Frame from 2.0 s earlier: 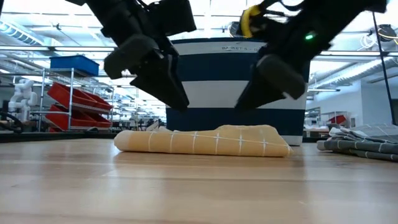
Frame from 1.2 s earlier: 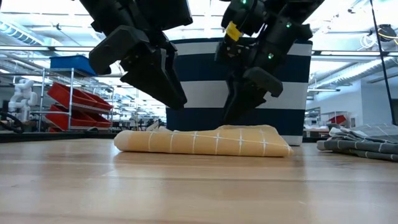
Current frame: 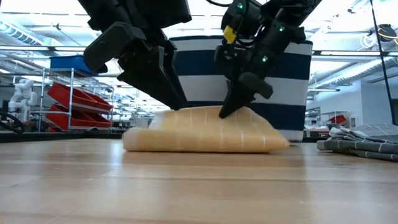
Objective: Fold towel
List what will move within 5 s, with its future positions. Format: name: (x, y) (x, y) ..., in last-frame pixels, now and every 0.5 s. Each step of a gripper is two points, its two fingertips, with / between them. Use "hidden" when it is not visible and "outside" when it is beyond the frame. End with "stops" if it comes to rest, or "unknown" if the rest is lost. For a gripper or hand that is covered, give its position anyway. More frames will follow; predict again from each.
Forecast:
yellow checked towel: (205, 132) (206, 131) (196, 124) (196, 132) (195, 140) (195, 140) (193, 140) (192, 142) (194, 143) (195, 142) (179, 137)
robot's left gripper: (184, 102)/(178, 108) (186, 100)/(181, 106) (187, 100)/(181, 106) (187, 100)/(182, 106) (185, 101)/(179, 108) (184, 102)/(179, 108) (183, 110)/(177, 117) (188, 127)/(179, 137) (185, 132)/(167, 136) (208, 138)/(197, 149) (238, 125)/(235, 136)
robot's right gripper: (222, 116)/(222, 116) (219, 114)/(219, 114) (212, 104)/(212, 104) (212, 106)/(212, 103) (213, 111)/(210, 107) (244, 138)/(238, 133) (246, 157)/(244, 153) (260, 155)/(260, 155) (283, 161)/(283, 161) (271, 150)/(271, 150) (251, 130)/(251, 130)

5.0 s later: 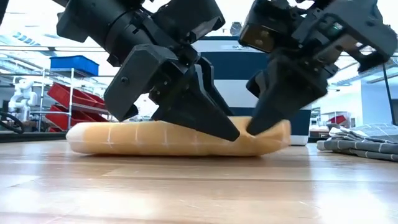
yellow checked towel: (179, 137) (173, 128) (205, 110) (237, 92) (265, 76) (288, 67) (312, 66) (320, 62) (316, 80) (292, 102) (269, 124)
robot's left gripper: (238, 125)/(235, 136) (228, 129)/(226, 139) (240, 115)/(240, 116) (263, 71)/(263, 72) (277, 31)/(277, 31) (297, 10)/(297, 11) (312, 12)/(312, 13) (323, 6)/(323, 6) (320, 27)/(320, 28) (310, 45)/(310, 45) (280, 91)/(279, 91)
robot's right gripper: (251, 130)/(251, 130) (240, 111)/(240, 111) (263, 93)/(258, 97) outside outside outside outside outside outside outside outside

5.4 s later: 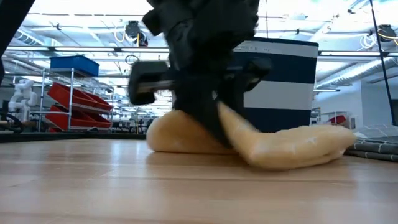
yellow checked towel: (250, 142) (248, 149) (246, 149) (245, 149) (248, 146) (269, 127) (276, 128) (273, 136) (273, 138) stops
robot's left gripper: (242, 139)/(229, 143) (234, 154)/(196, 162) (229, 157)/(193, 165) (229, 157)/(193, 165) (227, 145)/(198, 156) (233, 85)/(207, 92) (232, 94)/(207, 100) (232, 92)/(207, 97) (243, 100)/(220, 105) (268, 131)/(247, 144) (278, 127)/(259, 141)
robot's right gripper: outside outside/(382, 124) (354, 138)/(332, 118) (321, 146)/(307, 129) (316, 128)/(315, 128) (311, 95)/(311, 95) (313, 90)/(312, 88) (345, 110)/(341, 90) (373, 100)/(367, 84) (381, 131)/(364, 119) (342, 156)/(332, 143)

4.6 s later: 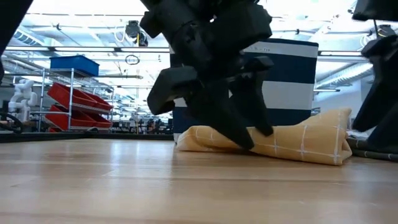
yellow checked towel: (272, 139) (270, 138) (264, 137) (277, 124) (283, 117) (283, 114) (283, 110) (283, 107) (282, 107) (283, 93) (287, 80)
robot's left gripper: (269, 133)/(247, 146) (277, 127)/(259, 140) (277, 127)/(259, 140) (290, 112)/(277, 128) (302, 82)/(302, 99) (296, 73)/(302, 88) (289, 70)/(290, 75) (284, 73)/(284, 74) (285, 75)/(285, 76) (283, 50)/(283, 51) (280, 47)/(280, 48)
robot's right gripper: (372, 140)/(357, 128) (334, 154)/(326, 142) (314, 151)/(314, 150) (295, 87)/(296, 87) (295, 72)/(295, 72) (285, 62)/(285, 62) (283, 57)/(283, 57) (328, 49)/(319, 53) (319, 71)/(311, 65) (324, 115)/(317, 105) (334, 104)/(334, 103)

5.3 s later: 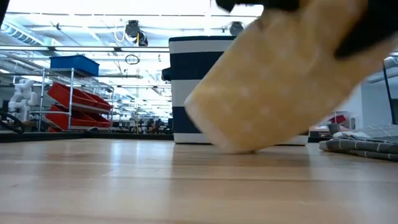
yellow checked towel: (289, 72) (308, 28) (325, 44) (342, 59) (346, 71) (328, 75) (317, 74) (320, 74) (334, 87) (340, 103) (335, 118)
robot's left gripper: (293, 3)/(294, 3) outside outside outside (306, 12)/(306, 12) (295, 25)/(295, 25) (295, 23)/(295, 24) (295, 15)/(295, 15) (314, 37)/(314, 37) (335, 42)/(334, 43) (317, 79)/(316, 80)
robot's right gripper: (337, 55)/(337, 55) outside outside outside outside outside outside outside outside outside outside

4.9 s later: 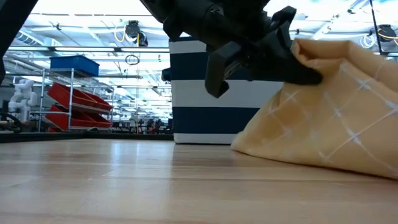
yellow checked towel: (336, 117) (331, 120) (325, 120) (317, 111) (306, 102) (329, 113) (341, 126) (340, 141) (339, 151) stops
robot's left gripper: (321, 73)/(320, 74) (319, 80)/(318, 80) (320, 79)/(319, 80) (331, 67)/(330, 68) (348, 40)/(347, 41) (374, 105)/(374, 106) outside outside (396, 111)/(397, 133) (328, 160)/(329, 181) (322, 164)/(319, 180)
robot's right gripper: outside outside outside outside (370, 89)/(369, 88) outside outside outside outside outside/(395, 10) outside

